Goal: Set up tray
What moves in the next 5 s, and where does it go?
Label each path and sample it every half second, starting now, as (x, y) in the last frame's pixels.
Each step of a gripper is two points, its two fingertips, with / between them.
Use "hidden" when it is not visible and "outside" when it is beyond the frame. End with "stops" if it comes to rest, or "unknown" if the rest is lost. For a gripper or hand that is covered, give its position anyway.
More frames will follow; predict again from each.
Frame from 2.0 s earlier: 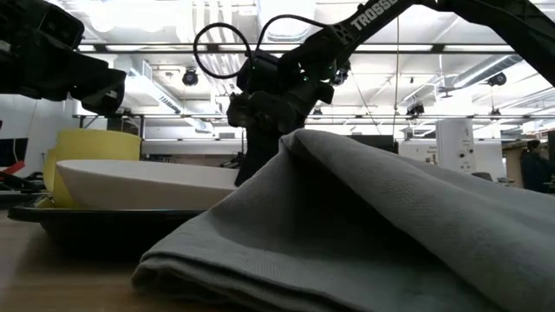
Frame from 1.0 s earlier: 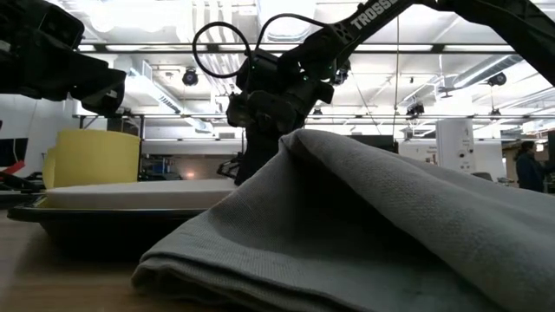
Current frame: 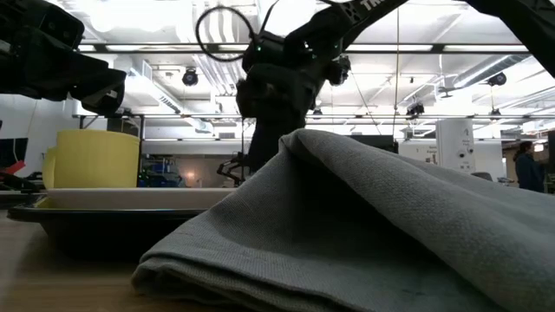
robot's left gripper: (120, 81)/(106, 76) (120, 81)/(107, 76) (120, 82)/(107, 76) (120, 82)/(107, 76) (123, 38)/(111, 30) outside outside outside outside outside outside
robot's right gripper: (249, 161)/(253, 170) (223, 96)/(222, 107) (276, 41)/(271, 52) outside/(352, 3) outside/(403, 3) (419, 15)/(412, 20) (419, 40)/(412, 42) (425, 67)/(419, 66) (425, 82)/(419, 81) stops

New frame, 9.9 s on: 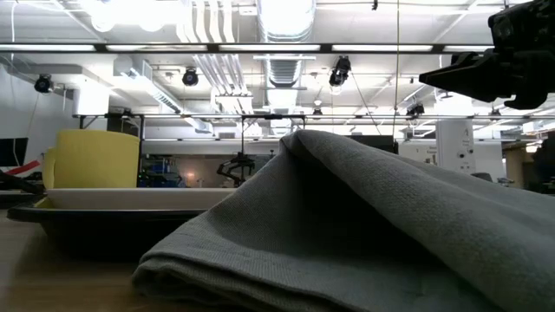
white bowl: hidden hidden hidden hidden hidden hidden hidden (66, 80) (141, 104) (184, 142) (199, 164)
robot's left gripper: outside outside outside outside outside outside outside (93, 44)/(93, 44) (161, 79)/(161, 79) (175, 115)/(175, 115) (194, 135)/(194, 135)

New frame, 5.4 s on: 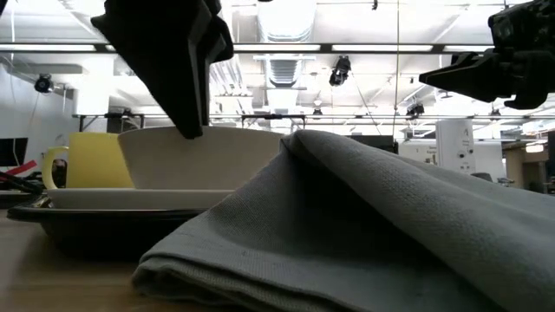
robot's left gripper: (203, 130)/(199, 130) (247, 48)/(238, 30) outside outside outside outside outside outside (86, 5)/outside (96, 36)/(69, 25) (90, 29)/(62, 17)
robot's right gripper: (425, 82)/(419, 80) (425, 81)/(419, 80) (425, 81)/(419, 80) (425, 81)/(419, 80) (425, 82)/(419, 80) (425, 82)/(419, 80) (425, 82)/(419, 80) (425, 80)/(419, 78) (431, 21)/(425, 29) outside outside

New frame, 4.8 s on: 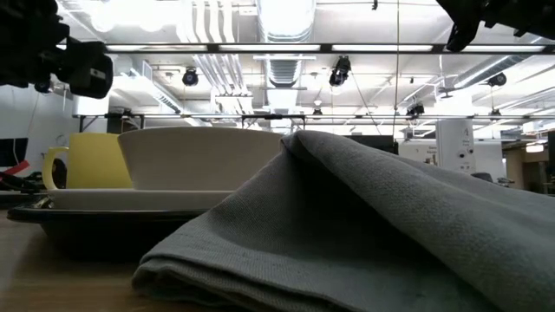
robot's left gripper: (97, 51)/(70, 41) outside outside outside outside outside outside outside outside outside outside
robot's right gripper: outside outside outside outside/(414, 3) (422, 2)/(421, 10) (425, 12)/(424, 17) (416, 37)/(419, 42) (408, 52)/(411, 58) (403, 54)/(406, 60) (394, 77)/(397, 83) (386, 100)/(389, 109)

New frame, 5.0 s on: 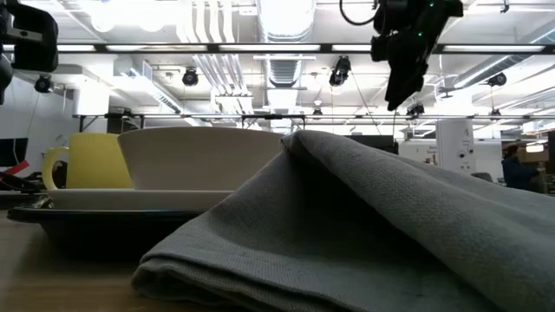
robot's right gripper: (386, 100)/(389, 109) (386, 78)/(384, 94) (407, 38)/(391, 65) outside/(416, 26) (487, 10)/(418, 49) outside/(417, 12) outside/(422, 13) outside/(403, 20) outside/(392, 72) (462, 114)/(323, 123) (431, 131)/(294, 131)

